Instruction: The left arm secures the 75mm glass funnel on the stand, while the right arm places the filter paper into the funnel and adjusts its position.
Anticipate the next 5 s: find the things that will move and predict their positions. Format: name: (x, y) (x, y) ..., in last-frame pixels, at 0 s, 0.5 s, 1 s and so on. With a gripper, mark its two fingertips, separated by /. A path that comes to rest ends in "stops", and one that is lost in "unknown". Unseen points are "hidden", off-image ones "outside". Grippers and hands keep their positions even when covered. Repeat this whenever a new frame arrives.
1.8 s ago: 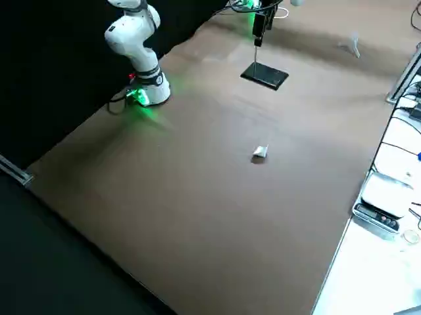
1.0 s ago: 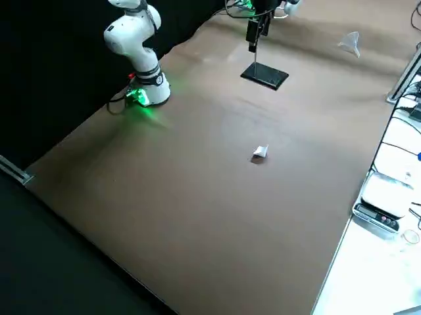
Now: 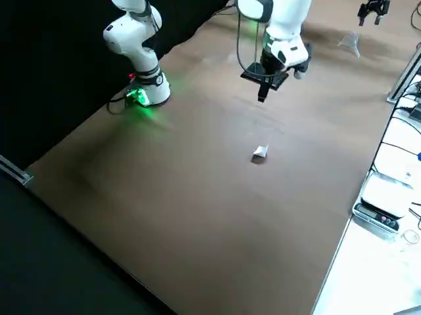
clear glass funnel: (351, 43) (351, 43) (351, 43) (354, 44) (359, 35) (363, 19) (359, 10) (350, 3) (340, 2) stops
left gripper: (261, 102)/(264, 91) (269, 122)/(272, 112) (271, 145)/(272, 135) (266, 157)/(267, 147) (262, 161)/(263, 151) (258, 161)/(260, 152) (257, 160)/(259, 153) (256, 157)/(259, 153) (254, 154)/(256, 150) (253, 132)/(255, 129) (253, 99)/(255, 96)
right gripper: (360, 26)/(376, 24) (357, 32)/(373, 32) (356, 36)/(370, 36) (360, 39)/(366, 39) (364, 30)/(366, 30) (367, 17)/(369, 17) outside outside outside outside outside

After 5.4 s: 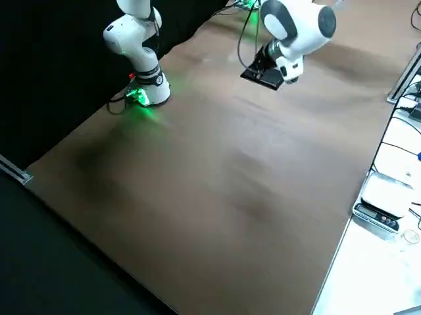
left gripper: (254, 72)/(256, 70) (255, 66)/(257, 64) (257, 61)/(259, 58) (257, 61)/(259, 58) (257, 61)/(259, 58) (257, 61)/(259, 58) (257, 61)/(259, 58) (257, 61)/(259, 58) (257, 61)/(259, 58) (257, 61)/(259, 58) (259, 57)/(261, 55)

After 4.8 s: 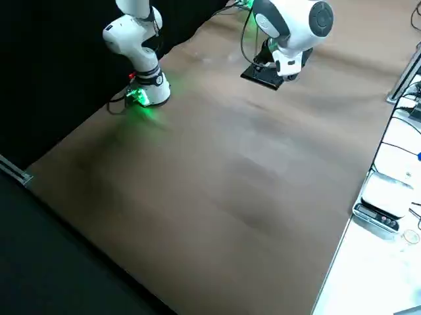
left gripper: (257, 61)/(259, 58) (262, 52)/(264, 50) (267, 43)/(269, 41) (271, 33)/(273, 31) (271, 21)/(273, 19) (271, 9)/(273, 7) (271, 3)/(273, 1) (272, 8)/(274, 4) (273, 12)/(275, 7) (274, 18)/(277, 12) (275, 27)/(279, 19)

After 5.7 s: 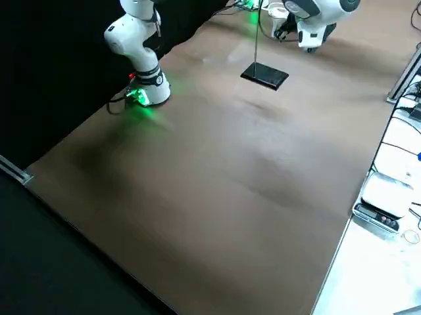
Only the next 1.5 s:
left gripper: (278, 38)/(282, 28) (274, 41)/(279, 32) (271, 44)/(276, 35) (268, 47)/(273, 38)

